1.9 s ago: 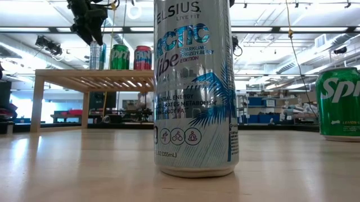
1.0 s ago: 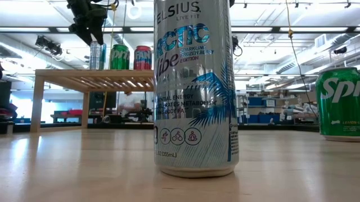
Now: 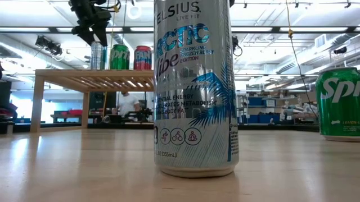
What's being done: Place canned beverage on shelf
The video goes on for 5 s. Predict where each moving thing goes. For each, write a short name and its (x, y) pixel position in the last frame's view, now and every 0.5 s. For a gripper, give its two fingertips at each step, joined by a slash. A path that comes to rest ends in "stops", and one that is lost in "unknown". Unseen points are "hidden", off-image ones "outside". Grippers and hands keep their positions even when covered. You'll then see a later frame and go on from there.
robot's left gripper: (98, 50)/(107, 46) (98, 50)/(106, 46) (97, 50)/(105, 47) (97, 50)/(105, 46) (100, 49)/(103, 45) (105, 47)/(104, 44) (107, 47)/(104, 45) (104, 47)/(102, 46) (100, 48)/(99, 45) (98, 48)/(100, 45) (97, 49)/(99, 46)

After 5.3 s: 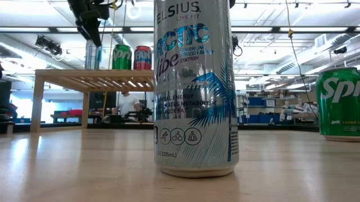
robot's left gripper: (98, 48)/(101, 46) (100, 39)/(104, 38) (99, 22)/(107, 16) (84, 5)/outside (72, 8)/(83, 0) (72, 37)/(85, 31) (85, 53)/(97, 47) (82, 52)/(96, 48) (86, 57)/(101, 55) (89, 56)/(104, 54) (90, 61)/(105, 60)
robot's right gripper: outside/(198, 8) outside/(198, 8) outside/(199, 12) (199, 6)/(202, 23) (196, 3)/(200, 21) (197, 3)/(199, 21) (197, 3)/(199, 21) (196, 3)/(199, 20) (196, 2)/(198, 19) (196, 2)/(198, 20) outside/(198, 18)

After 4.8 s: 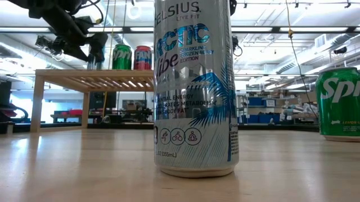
slim silver and blue can: (96, 57) (98, 58) (93, 65) stops
robot's left gripper: (90, 61)/(105, 60) (93, 60)/(103, 60) (92, 56)/(100, 55) (90, 58)/(98, 57) (92, 54)/(99, 54) (88, 38)/(94, 37) (93, 38)/(98, 36) (96, 38)/(101, 35) (96, 42)/(103, 39) (92, 47)/(104, 43) (92, 52)/(103, 51)
robot's right gripper: outside/(198, 19) outside/(198, 18) outside/(198, 18) outside/(198, 18) outside/(191, 10) outside stops

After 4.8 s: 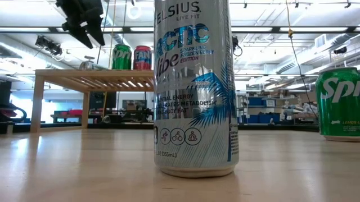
slim silver and blue can: (94, 67) (94, 67) (94, 67) (94, 67) (94, 67) (94, 67) (94, 67) (94, 67) (93, 67) (91, 63) (88, 50)
robot's left gripper: (93, 48)/(104, 45) (91, 61)/(103, 58) (91, 70)/(103, 68) (91, 74)/(103, 72) (91, 77)/(101, 75) (90, 77)/(98, 76) (90, 77)/(98, 76) (90, 77)/(98, 76) (90, 77)/(98, 75) (85, 65)/(93, 63) (73, 59)/(80, 56)

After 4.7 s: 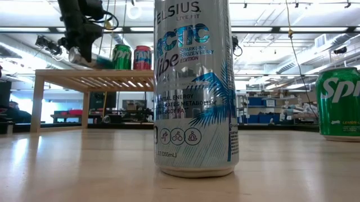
slim silver and blue can: (91, 60) (86, 43) (81, 25) hidden hidden hidden hidden hidden hidden hidden hidden
robot's left gripper: (82, 64)/(90, 62) (69, 53)/(76, 50) (72, 34)/(78, 28) (84, 16)/(85, 2) outside outside outside outside outside outside outside

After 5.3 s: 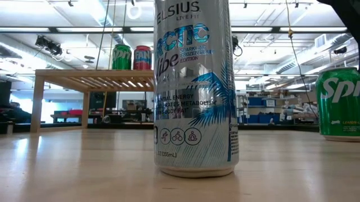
slim silver and blue can: hidden hidden hidden hidden hidden (130, 3) (127, 17) (128, 34) (130, 40) (132, 43) (134, 46)
robot's right gripper: outside outside outside outside outside outside (122, 3)/(126, 11) (121, 22)/(125, 29) (123, 32)/(127, 39) (125, 35)/(129, 42) (125, 36)/(130, 43)

